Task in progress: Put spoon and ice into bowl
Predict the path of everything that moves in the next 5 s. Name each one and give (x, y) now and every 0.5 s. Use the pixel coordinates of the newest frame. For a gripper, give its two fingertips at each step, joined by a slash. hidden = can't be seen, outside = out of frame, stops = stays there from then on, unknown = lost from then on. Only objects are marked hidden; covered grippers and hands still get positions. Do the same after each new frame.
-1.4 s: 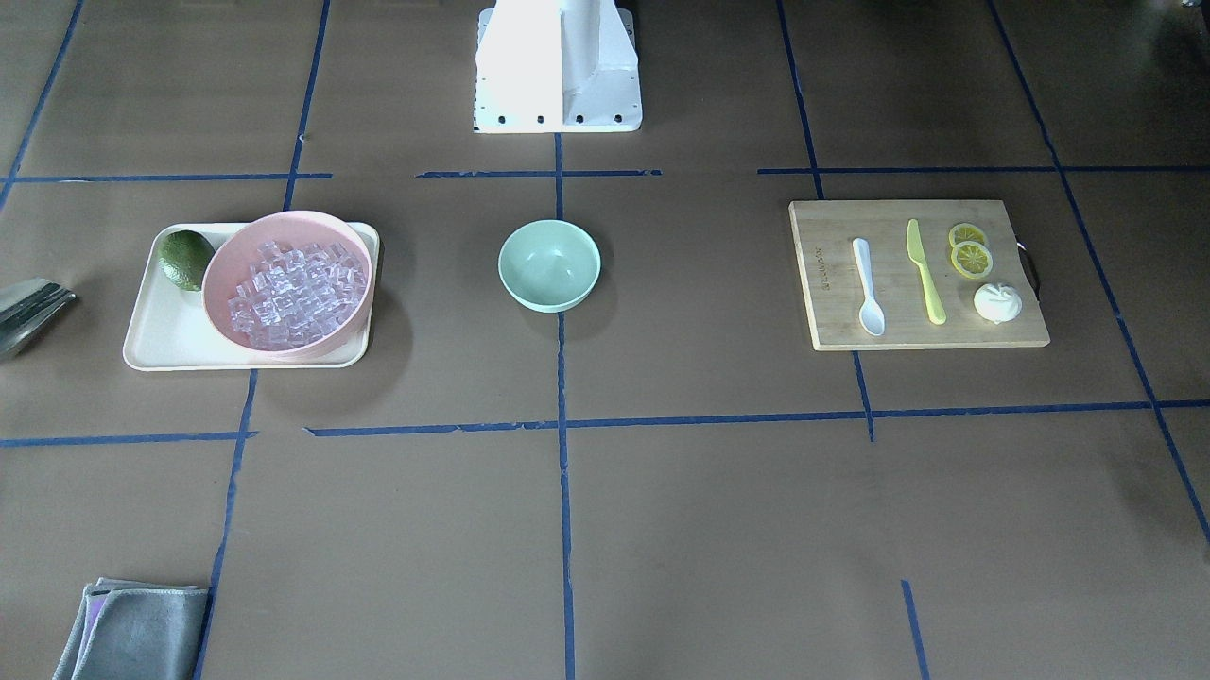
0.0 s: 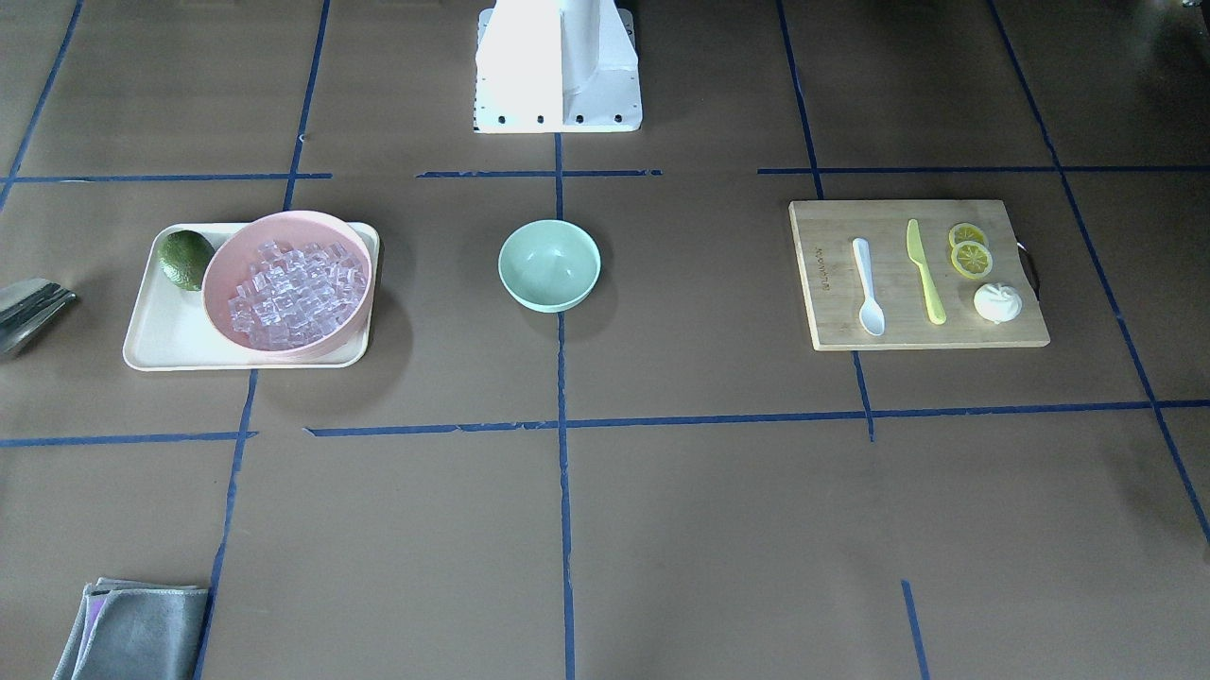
white plastic spoon: (868, 293) (868, 293) (868, 293) (868, 293) (868, 293) (868, 293) (868, 293) (868, 293) (868, 293) (811, 287) (754, 281)
robot's left gripper: outside (1206, 247)/(1139, 229) (1088, 277)/(1022, 263) (966, 287)/(902, 275) (919, 285)/(856, 277) (905, 281)/(844, 273) (899, 279)/(840, 271) (886, 285)/(844, 279) (872, 286)/(852, 284) (857, 282)/(846, 280) (780, 288)/(768, 284)

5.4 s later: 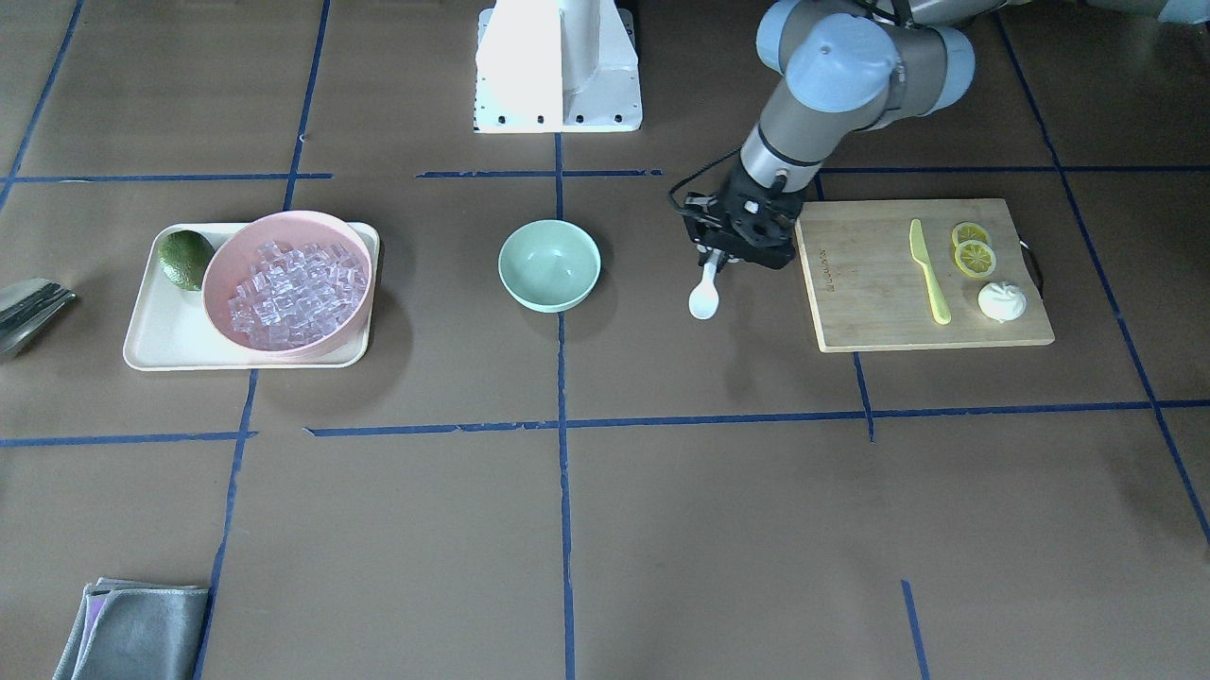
white plastic spoon: (709, 276) (596, 260) (561, 254) stops
robot's left gripper: (691, 263)/(679, 258) (599, 252)/(587, 247) (568, 252)/(556, 248) (567, 242)/(539, 230) (607, 258)/(545, 233) (717, 293)/(652, 267) (876, 279)/(802, 259) (1104, 253)/(1022, 246) outside/(1187, 198) outside outside
robot's right gripper: outside outside outside outside outside outside outside outside (25, 267)/outside (96, 264)/(9, 276) (245, 268)/(161, 283)

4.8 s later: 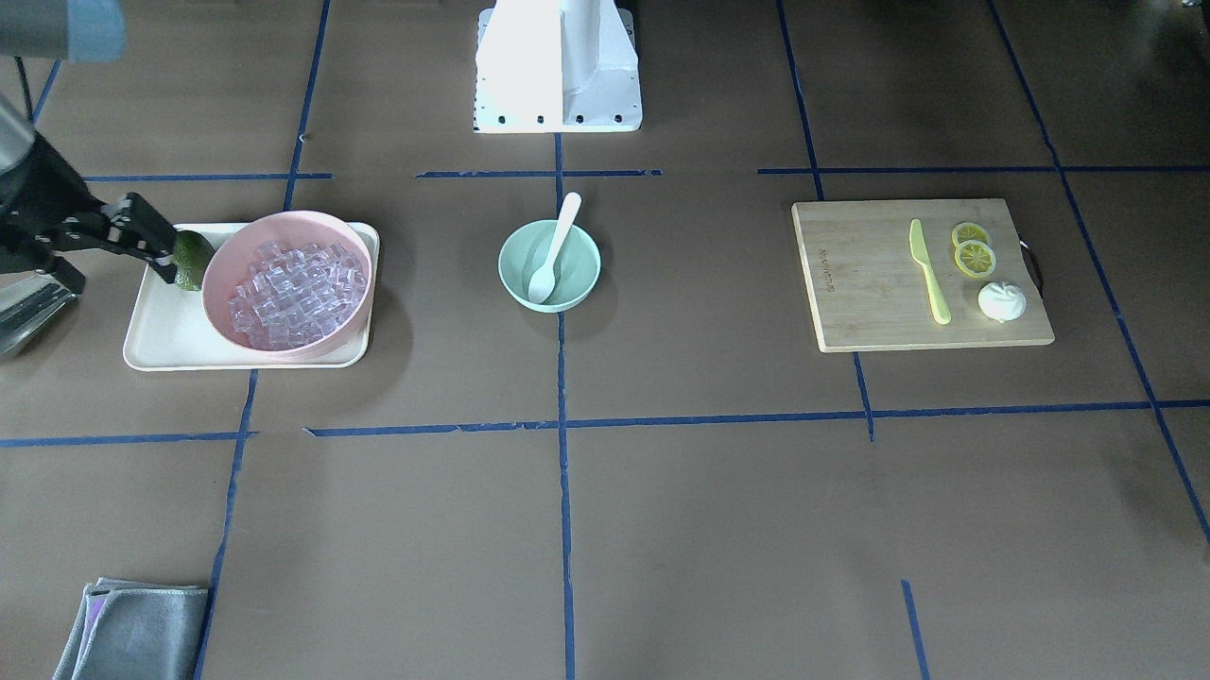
clear ice cube: (274, 281) (274, 281) (274, 281) (274, 281) (274, 281) (274, 281) (274, 281) (299, 275) (363, 260) (448, 240) (493, 252)
robot's right gripper: (201, 275)/(115, 287) (315, 251)/(238, 272) (321, 252)/(253, 278) (305, 257)/(242, 283) (299, 268)/(249, 288) (295, 273)/(250, 290) (282, 282)/(263, 290) (291, 278)/(273, 284) (369, 262)/(352, 264) (473, 242)/(456, 240) (532, 259)/(517, 255)

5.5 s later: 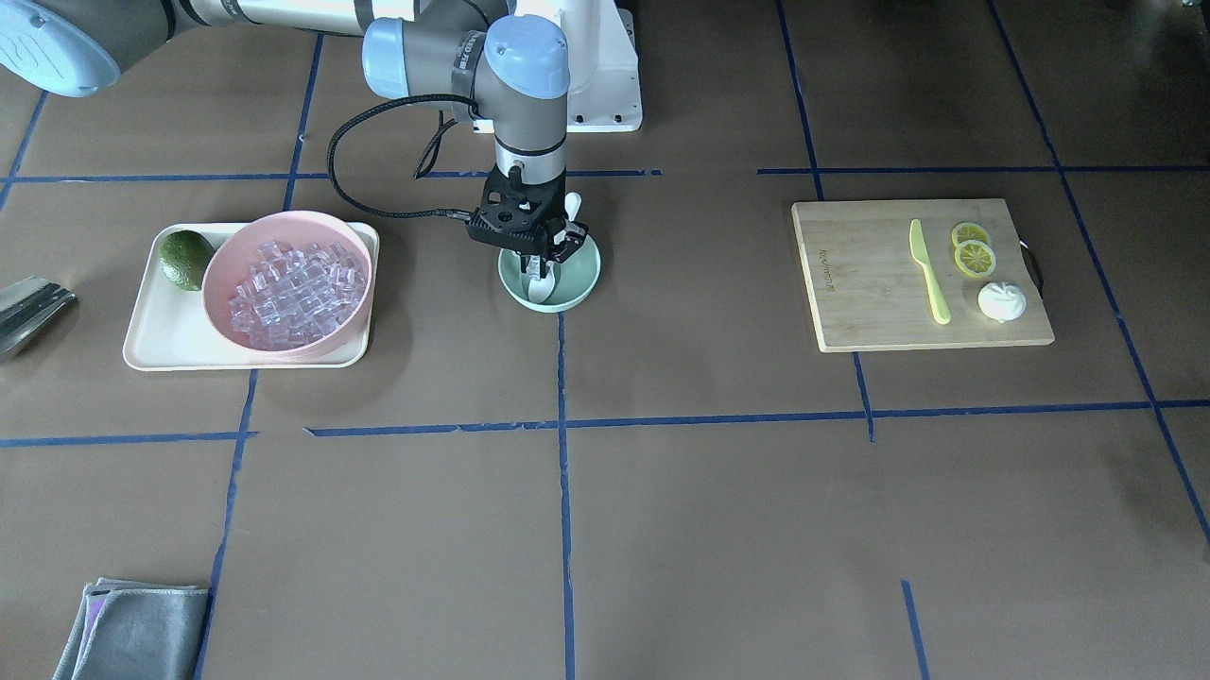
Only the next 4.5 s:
robot's right gripper: (541, 275)/(526, 271) (552, 282)/(517, 276) (573, 268)/(506, 261) (483, 276)/(404, 273) (234, 304)/(141, 316) outside outside outside stops

